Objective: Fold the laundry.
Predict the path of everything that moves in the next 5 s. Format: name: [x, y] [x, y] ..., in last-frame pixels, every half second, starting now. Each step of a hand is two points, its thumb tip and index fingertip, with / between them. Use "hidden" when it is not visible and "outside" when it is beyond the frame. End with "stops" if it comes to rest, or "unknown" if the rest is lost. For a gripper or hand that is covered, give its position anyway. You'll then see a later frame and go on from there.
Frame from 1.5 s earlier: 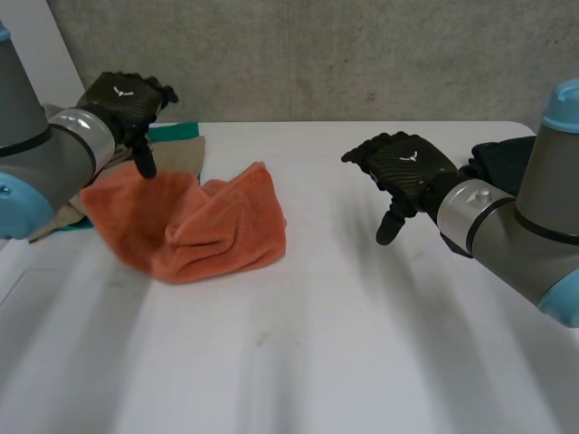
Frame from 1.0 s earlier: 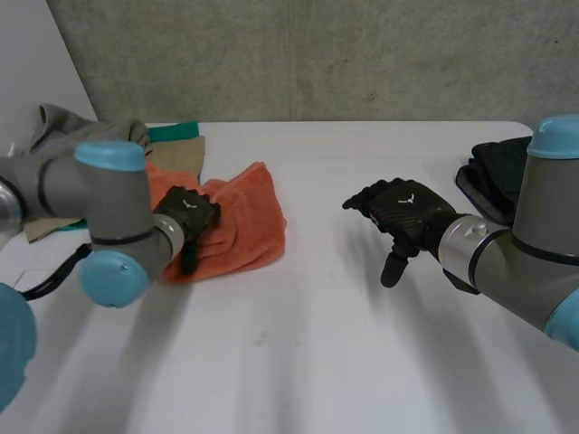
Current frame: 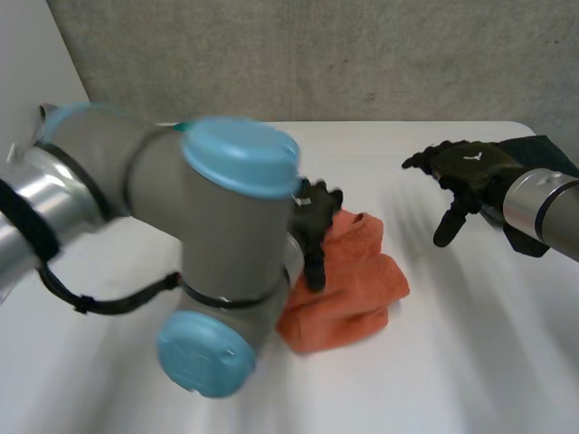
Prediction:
orange towel: [324, 278] [305, 242] [285, 206] [266, 170] [264, 210] [261, 241] [263, 229] [298, 206] [320, 232] [329, 242] [311, 214]
left robot hand: [316, 287]/[337, 199] [289, 247]/[308, 177] [261, 206]/[278, 156] [234, 166]/[248, 134] [216, 238]/[236, 185] [201, 309]/[227, 241] [204, 256]/[219, 227] [157, 158]/[169, 122] [172, 213]/[206, 156] [193, 249]/[231, 204] [199, 170]/[214, 145]
right robot hand: [440, 241]/[404, 165] [440, 223]/[411, 168] [440, 205]/[418, 170] [440, 187]/[425, 173] [382, 224]/[347, 184] [317, 257]/[261, 203] [356, 190]/[337, 164] [490, 132]/[478, 108] [491, 212]/[437, 172] [472, 259]/[433, 231] [459, 198]/[447, 183]

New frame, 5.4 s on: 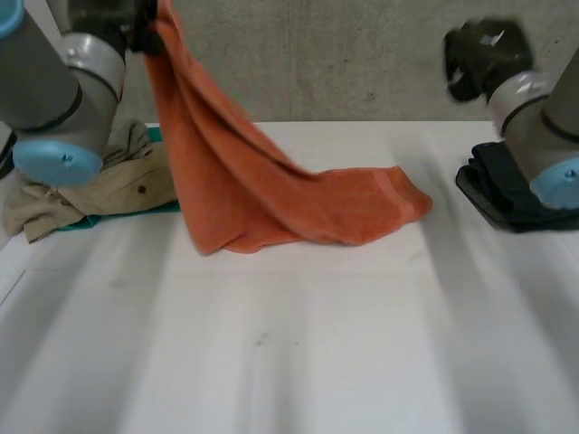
orange towel: [264, 165] [268, 184] [255, 197] [294, 115] [309, 109] [299, 190] [303, 211] stops
left robot hand: [156, 48]/[157, 23] [163, 98]/[167, 68] [102, 120]/[103, 90] outside outside [146, 202]/[158, 172] [153, 255]/[183, 212] [163, 260]/[205, 223] [146, 258]/[184, 226] [130, 252]/[162, 225] [121, 233]/[141, 213]
right robot hand: [457, 95]/[450, 78] [360, 187]/[325, 128] [434, 160]/[421, 139] [471, 66]/[463, 52] [472, 88]/[464, 73] [434, 227]/[418, 205] [421, 263]/[404, 242] [420, 271]/[403, 250] [421, 271]/[404, 251] [428, 273]/[410, 250] [459, 279]/[441, 241]

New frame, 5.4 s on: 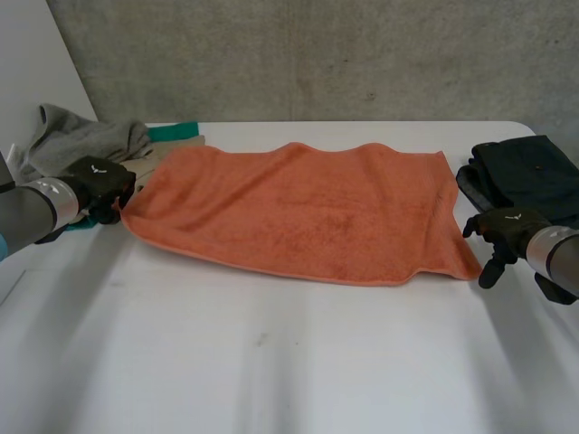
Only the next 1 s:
orange towel: [305, 212] [302, 211] [318, 275]
left robot hand: [114, 218]/[125, 203] [114, 216]/[124, 202] [76, 331]/[92, 313]
right robot hand: [484, 284]/[465, 234] [452, 263]/[451, 243] [561, 346]/[527, 324]

